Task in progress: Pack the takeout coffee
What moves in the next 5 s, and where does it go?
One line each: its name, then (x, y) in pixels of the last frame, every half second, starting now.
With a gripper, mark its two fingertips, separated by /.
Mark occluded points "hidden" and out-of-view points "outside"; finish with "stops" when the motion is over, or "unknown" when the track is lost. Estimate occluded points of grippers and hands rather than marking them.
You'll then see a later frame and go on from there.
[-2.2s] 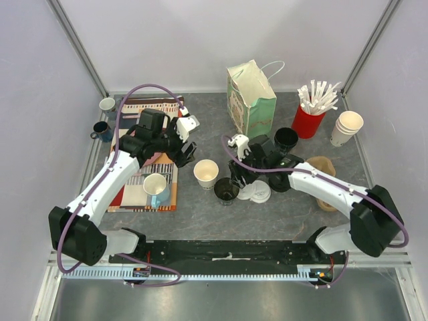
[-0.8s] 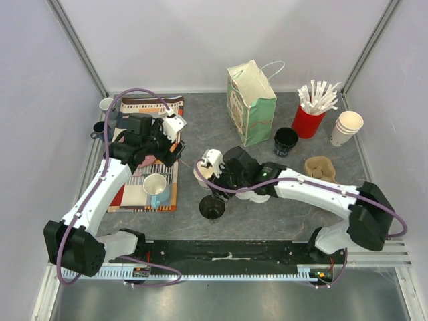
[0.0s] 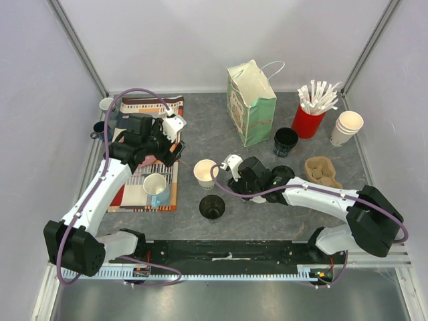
white lid: (245, 189) hidden hidden hidden hidden (235, 193) (215, 207) (212, 209) stops
robot's right gripper: (236, 194)/(243, 186) (233, 193)/(238, 186) (233, 196)/(239, 190) (236, 192)/(236, 191) (237, 188)/(237, 188) (232, 183)/(232, 183) (213, 215)/(213, 215) (210, 216)/(210, 216) (209, 214)/(209, 214) stops

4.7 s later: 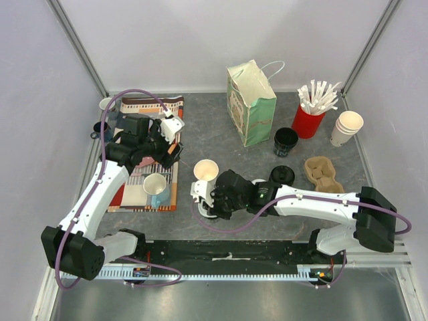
robot's left gripper: (165, 142)/(179, 157) (165, 142)/(179, 157) (166, 143)/(179, 158) (166, 143)/(179, 158) (166, 143)/(179, 158) (167, 143)/(180, 158) (188, 162)/(188, 162) (202, 190)/(202, 190) (206, 202)/(206, 202) (206, 200)/(206, 200) (205, 208)/(205, 208)
robot's right gripper: (208, 213)/(208, 213) (209, 213)/(209, 213) (209, 213)/(209, 213) (209, 214)/(209, 214) (208, 218)/(209, 210) (206, 218)/(207, 204) (212, 188)/(212, 188) (214, 190)/(214, 190) (218, 202)/(218, 202) (214, 196)/(214, 196) (214, 208)/(214, 208)

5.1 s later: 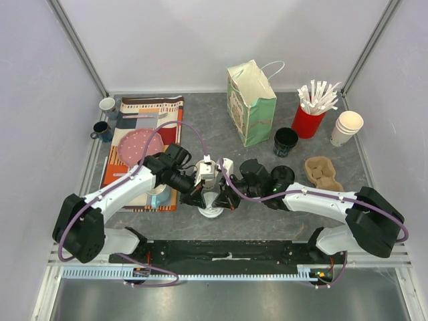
robot's left gripper: (206, 207)/(206, 207) (202, 197)/(202, 197) (199, 196)/(199, 196) (199, 194)/(199, 194) (199, 193)/(199, 193) (199, 193)/(199, 193) (198, 193)/(198, 193) (198, 194)/(198, 194) (198, 194)/(198, 194) (190, 179)/(193, 188) (184, 167)/(188, 178)
robot's right gripper: (213, 205)/(213, 205) (208, 198)/(208, 198) (205, 205)/(205, 205) (204, 204)/(204, 204) (207, 208)/(207, 208) (207, 196)/(207, 196) (215, 206)/(215, 206) (207, 195)/(207, 195) (212, 207)/(212, 207) (199, 205)/(207, 193) (200, 211)/(206, 202)

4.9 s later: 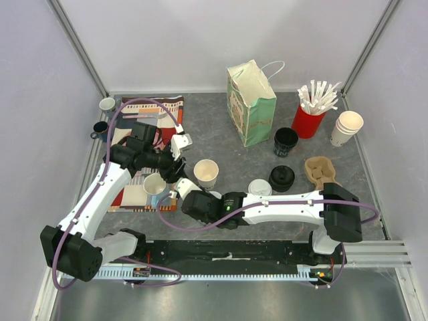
white lid: (211, 203) (219, 199) (238, 178) hidden (240, 173) stops
robot's right gripper: (199, 212)/(206, 201) (208, 205)/(213, 198) (227, 186)/(233, 179) (222, 182)/(233, 170) (246, 152)/(262, 142) (269, 175)/(277, 163) (279, 183)/(284, 174) (279, 182)/(283, 174) (279, 182)/(281, 177) (279, 181)/(279, 181) (277, 173)/(277, 173)

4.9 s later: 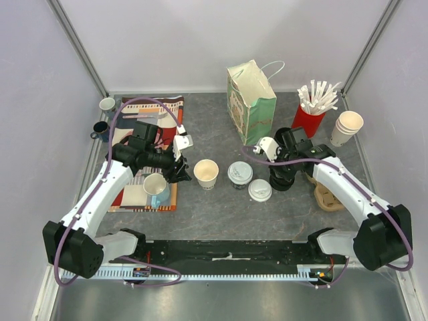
black lid: (282, 170) (252, 159) (213, 164) (205, 170) (205, 171) stops
robot's left gripper: (188, 167)/(191, 178) (176, 154)/(182, 162) (164, 144)/(172, 150) stops
robot's right gripper: (277, 175)/(277, 175) (235, 160)/(235, 160) (201, 168)/(201, 168) (201, 175)/(201, 175) (201, 174)/(201, 174) (202, 175)/(202, 175) stops

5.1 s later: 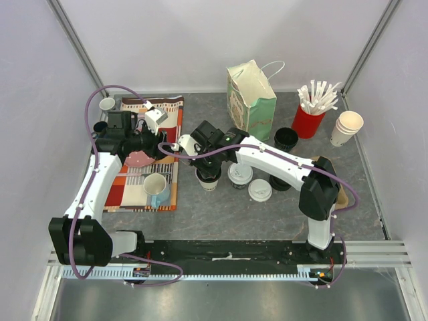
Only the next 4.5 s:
robot's left gripper: (166, 145)/(173, 151) (166, 145)/(173, 151) (166, 145)/(173, 151) (166, 145)/(174, 151) (166, 145)/(173, 151) (166, 145)/(174, 151) (167, 146)/(175, 152) (169, 147)/(176, 154) (183, 153)/(183, 153) (205, 159)/(205, 159)
robot's right gripper: (205, 176)/(205, 176) (204, 177)/(204, 177) (205, 175)/(205, 175) (205, 174)/(205, 174) (205, 176)/(205, 176) (203, 179)/(206, 173) (202, 179)/(206, 170) (200, 177)/(205, 166) (207, 162)/(207, 162) (214, 161)/(214, 161)

